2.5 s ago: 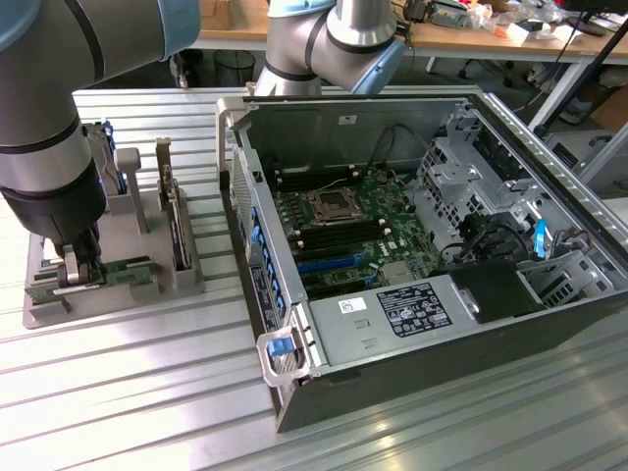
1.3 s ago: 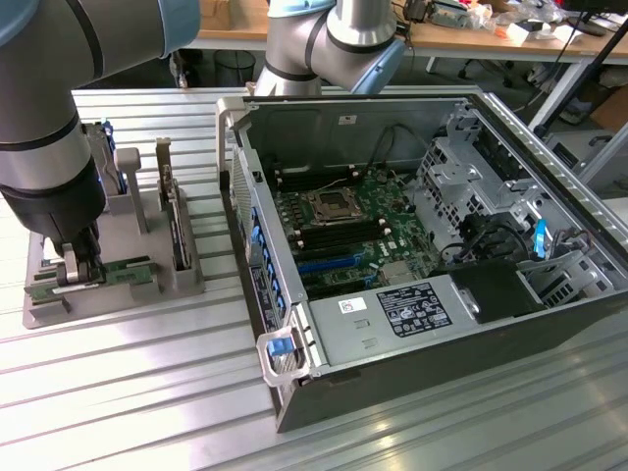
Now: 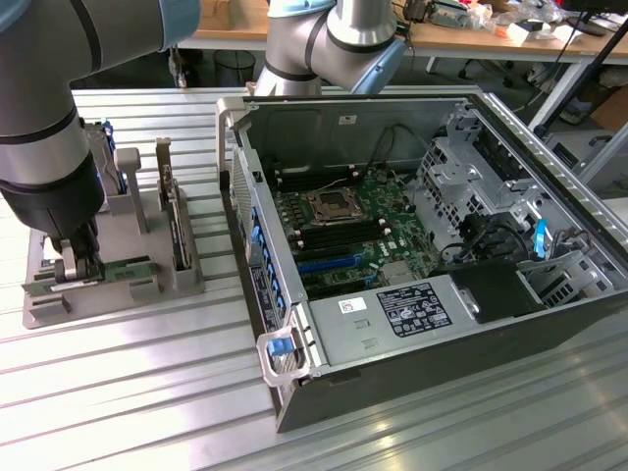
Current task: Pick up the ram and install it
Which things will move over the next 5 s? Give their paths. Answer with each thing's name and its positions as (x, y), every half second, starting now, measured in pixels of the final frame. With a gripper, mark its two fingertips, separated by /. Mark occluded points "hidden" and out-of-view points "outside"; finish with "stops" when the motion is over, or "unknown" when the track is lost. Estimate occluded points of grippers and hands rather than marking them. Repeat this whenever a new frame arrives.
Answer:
green RAM stick: (88, 281) (88, 279) (87, 278) (86, 277) (85, 276) (84, 275) (84, 274) (84, 273) stops
gripper: (95, 273)/(95, 274) (95, 272)/(95, 273) (94, 271)/(94, 272) (93, 269)/(93, 271) (93, 268)/(93, 270) (92, 267)/(93, 269) (92, 266)/(92, 268) (91, 265)/(91, 267) (91, 263)/(91, 265) stops

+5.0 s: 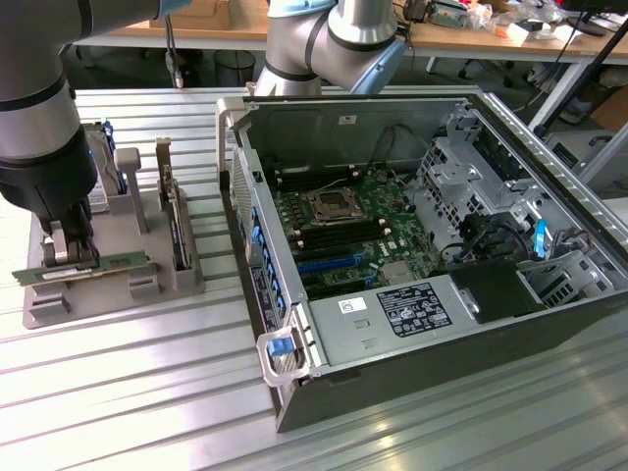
green RAM stick: (81, 269) (80, 267) (79, 264) (77, 262) (76, 259) (74, 256) (73, 254) (71, 251) (70, 248) (69, 245) (67, 243)
gripper: (89, 260)/(89, 262) (88, 259)/(88, 260) (88, 257)/(88, 259) (86, 254)/(86, 255) (85, 250)/(85, 252) (84, 248)/(84, 250) (82, 245)/(82, 247) (81, 242)/(81, 244) (79, 239)/(79, 241) (78, 236)/(78, 237) (77, 233)/(77, 235)

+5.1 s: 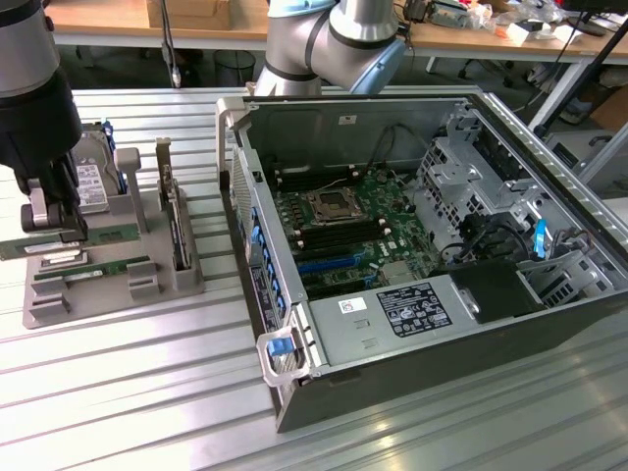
green RAM stick: (67, 242) (66, 240) (64, 237) (63, 234) (61, 231) (59, 228) (57, 224) (55, 221) (53, 218) (51, 214) (49, 211)
gripper: (77, 233)/(77, 234) (75, 230)/(75, 231) (74, 227)/(74, 229) (73, 224)/(73, 226) (71, 220)/(71, 222) (70, 217)/(70, 219) (68, 214)/(68, 215) (66, 210)/(66, 212) (65, 206)/(65, 208) (63, 203)/(63, 205) (61, 199)/(61, 201)

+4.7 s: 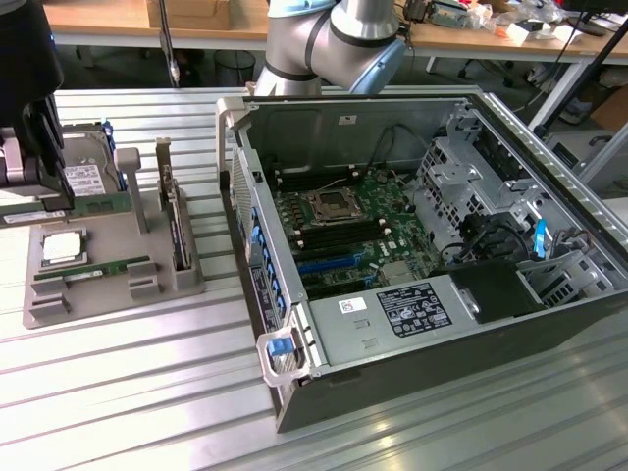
green RAM stick: (50, 213) (49, 210) (47, 208) (46, 206) (44, 203) (42, 199) (41, 197) (39, 195) (38, 192) (36, 190) (35, 188)
gripper: (62, 201)/(62, 203) (61, 197)/(60, 199) (60, 195)/(60, 197) (58, 193)/(58, 195) (57, 190)/(57, 192) (55, 186)/(55, 188) (54, 183)/(54, 185) (53, 180)/(53, 182) (52, 178)/(52, 180) stops

